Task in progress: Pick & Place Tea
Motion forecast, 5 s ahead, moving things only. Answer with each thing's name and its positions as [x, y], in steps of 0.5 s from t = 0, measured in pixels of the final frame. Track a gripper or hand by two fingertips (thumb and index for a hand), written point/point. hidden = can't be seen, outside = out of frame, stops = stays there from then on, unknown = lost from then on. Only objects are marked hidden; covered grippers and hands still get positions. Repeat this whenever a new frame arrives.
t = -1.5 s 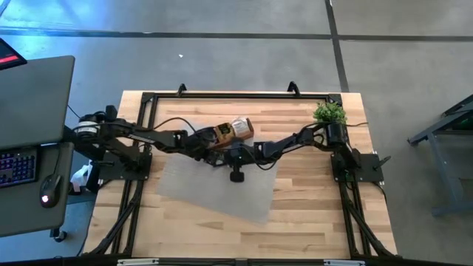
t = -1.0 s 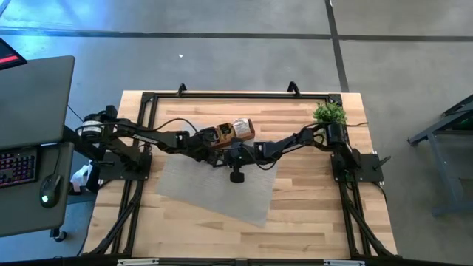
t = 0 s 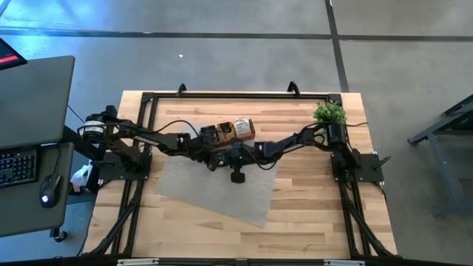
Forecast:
dark green tea packet: [213, 162] hidden hidden hidden hidden hidden [210, 136] stops
robot's left gripper: [216, 159]/[216, 159] [216, 150]/[216, 150] [209, 134]/[209, 134] [205, 134]/[205, 134] [206, 132]/[209, 135] [190, 128]/[195, 131] [169, 128]/[174, 131] [180, 131]/[183, 135] [188, 143]/[190, 149] [195, 151]/[195, 157] [190, 140]/[190, 145]
robot's right gripper: [226, 165]/[226, 165] [234, 161]/[234, 161] [245, 153]/[245, 153] [243, 153]/[243, 153] [243, 154]/[243, 154] [245, 152]/[245, 152] [264, 152]/[264, 152] [294, 144]/[294, 144] [306, 142]/[306, 142] [302, 147]/[302, 147] [301, 147]/[301, 147]

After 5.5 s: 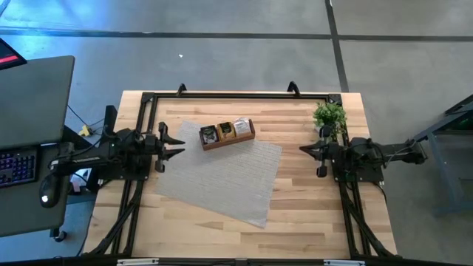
robot's right gripper: [299, 148]/[299, 148] [299, 148]/[299, 148] [298, 151]/[298, 151] [298, 157]/[298, 157] [296, 158]/[296, 158] stops

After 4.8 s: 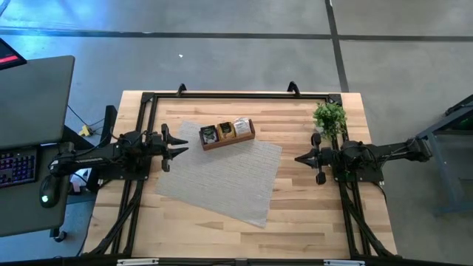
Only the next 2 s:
gloved human hand: outside outside [28, 198]/[41, 188] [39, 185]/[50, 178] [40, 185]/[51, 178]

